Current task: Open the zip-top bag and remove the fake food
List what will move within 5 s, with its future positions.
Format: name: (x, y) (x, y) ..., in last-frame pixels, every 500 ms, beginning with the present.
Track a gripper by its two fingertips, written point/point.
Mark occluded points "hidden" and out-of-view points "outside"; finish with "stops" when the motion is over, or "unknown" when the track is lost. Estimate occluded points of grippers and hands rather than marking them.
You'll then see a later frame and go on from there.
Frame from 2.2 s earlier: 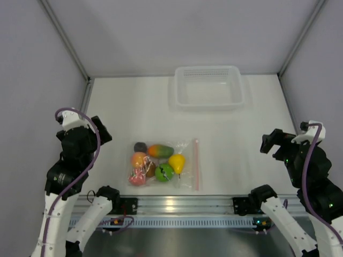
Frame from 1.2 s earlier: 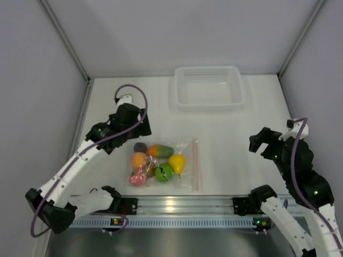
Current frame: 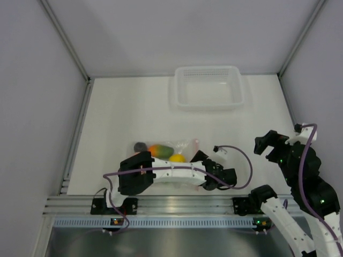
clear zip-top bag of fake fruit: (163, 164) (163, 164) (156, 158) (149, 151) (163, 139) (177, 141) (184, 153) (185, 153) (183, 158) (185, 160) (190, 160)
robot's left gripper: (189, 164)/(202, 173) (190, 169)/(195, 172) (188, 161)/(188, 161) (164, 127)/(164, 127) (176, 120)/(176, 120) (168, 124)/(168, 124) (172, 133)/(172, 133) (172, 137)/(172, 137) stops
robot's right gripper: (257, 137)/(279, 143) (257, 137)/(279, 143) (255, 137)/(278, 142) (244, 132)/(265, 133) (231, 137)/(249, 130) (217, 150)/(227, 136) (216, 153)/(222, 136) (219, 159)/(223, 142) (220, 154)/(223, 143) (221, 151)/(221, 150) (221, 149)/(221, 149)

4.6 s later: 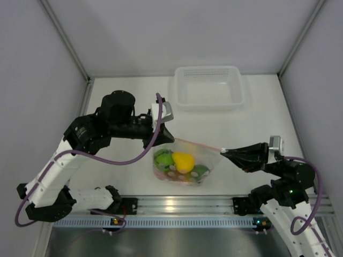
clear zip-top bag of fake fruit: (185, 161) (192, 160) (199, 159) (205, 158) (204, 160) (202, 162) (202, 162) (203, 163) (204, 162) (206, 158) (211, 152)
robot's left gripper: (174, 140)/(174, 140) (172, 132)/(174, 139) (177, 123)/(185, 140) (201, 121)/(204, 140) (212, 128)/(210, 143) (216, 137)/(215, 145) (216, 142)/(216, 145) (216, 143)/(216, 145) (211, 141)/(211, 143) (193, 134)/(193, 136) (182, 130)/(182, 131)
robot's right gripper: (221, 151)/(221, 150) (221, 144)/(222, 144) (213, 132)/(213, 132) (211, 136)/(211, 136) (214, 144)/(214, 144) (215, 145)/(215, 145) (214, 144)/(215, 144) (215, 145)/(215, 144) (217, 142)/(218, 141) (219, 136)/(220, 136) (226, 132)/(227, 131)

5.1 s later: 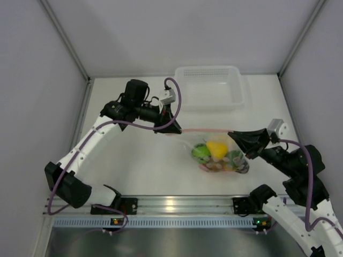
clear zip-top bag of fake fruit: (213, 150) (221, 155) (221, 154) (215, 160) (210, 165) (210, 167) (208, 165) (205, 160) stops
robot's left gripper: (181, 130)/(181, 131) (179, 131)/(179, 133) (178, 131)/(178, 132) (180, 118)/(181, 133) (183, 111)/(186, 127) (182, 125)/(184, 142) (184, 124)/(189, 144) (184, 110)/(189, 131) (180, 118)/(184, 139) (181, 123)/(185, 140) (183, 127)/(185, 142)
robot's right gripper: (229, 131)/(229, 131) (237, 131)/(238, 130) (240, 131)/(240, 131) (228, 138)/(228, 138) (213, 148)/(213, 147) (210, 152)/(210, 151) (211, 142)/(211, 142) stops

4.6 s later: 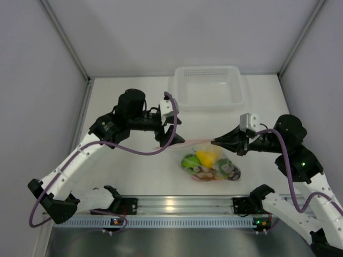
clear zip-top bag of fake fruit: (204, 160) (205, 160) (205, 160) (205, 159) (195, 146) (183, 131) (163, 120) (160, 130) (164, 131) (171, 131) (177, 135)
robot's left gripper: (181, 123)/(185, 140) (183, 127)/(185, 143) (184, 131)/(186, 141) (185, 138)/(185, 138) (184, 130)/(184, 130) (177, 111)/(177, 111) (157, 105)/(157, 105) (162, 112)/(162, 112) (167, 112)/(167, 112) (169, 113)/(169, 113) (170, 122)/(170, 122)
robot's right gripper: (211, 141)/(211, 141) (211, 141)/(211, 141) (211, 141)/(211, 141) (211, 142)/(211, 141) (209, 143)/(212, 131) (210, 119)/(226, 107) (190, 123)/(203, 125) (168, 121)/(182, 124) (168, 113)/(178, 114) (187, 119)/(188, 119) (204, 124)/(205, 124)

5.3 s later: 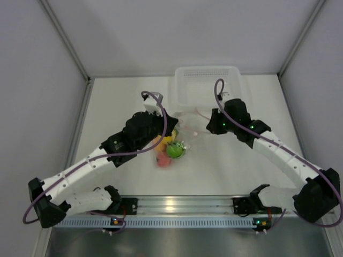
clear zip-top bag of fake fruit: (178, 137) (181, 135) (183, 135) (192, 137) (190, 141) (192, 142) (190, 145) stops
robot's left gripper: (177, 119)/(177, 119) (178, 119)/(178, 119) (182, 118)/(182, 118) (190, 116)/(190, 116) (183, 121)/(183, 121) (181, 127)/(181, 127) (188, 129)/(188, 129) (193, 127)/(193, 127) (193, 126)/(193, 126) (194, 127)/(194, 127) (192, 128)/(192, 128)
robot's right gripper: (207, 127)/(209, 126) (213, 120)/(216, 120) (194, 119)/(196, 118) (196, 120)/(198, 119) (196, 133)/(198, 133) (191, 136)/(195, 135) (191, 141)/(196, 139) (191, 136)/(197, 135) (191, 131)/(197, 130) (193, 129)/(199, 128) (189, 129)/(194, 128)

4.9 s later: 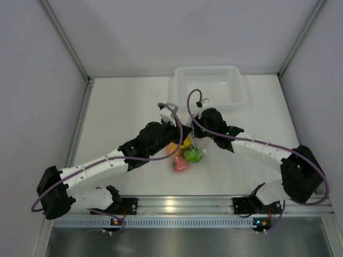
clear zip-top bag of fake fruit: (188, 145) (186, 147) (187, 152) (188, 157) (190, 162) (185, 167) (186, 173) (185, 178) (184, 175) (184, 170) (183, 165)
robot's left gripper: (191, 128)/(191, 128) (194, 128)/(194, 128) (190, 130)/(190, 130) (193, 139)/(193, 139) (212, 153)/(212, 153) (212, 155)/(212, 155) (206, 151)/(206, 151) (205, 155)/(205, 155) (203, 153)/(203, 153) (199, 126)/(199, 126) (199, 146)/(199, 146)
robot's right gripper: (189, 129)/(194, 128) (186, 134)/(190, 134) (188, 154)/(191, 152) (189, 160)/(192, 160) (187, 157)/(190, 157) (180, 164)/(183, 164) (179, 165)/(184, 165) (185, 176)/(191, 172) (184, 181)/(190, 177) (185, 151)/(190, 150) (193, 156)/(199, 154)

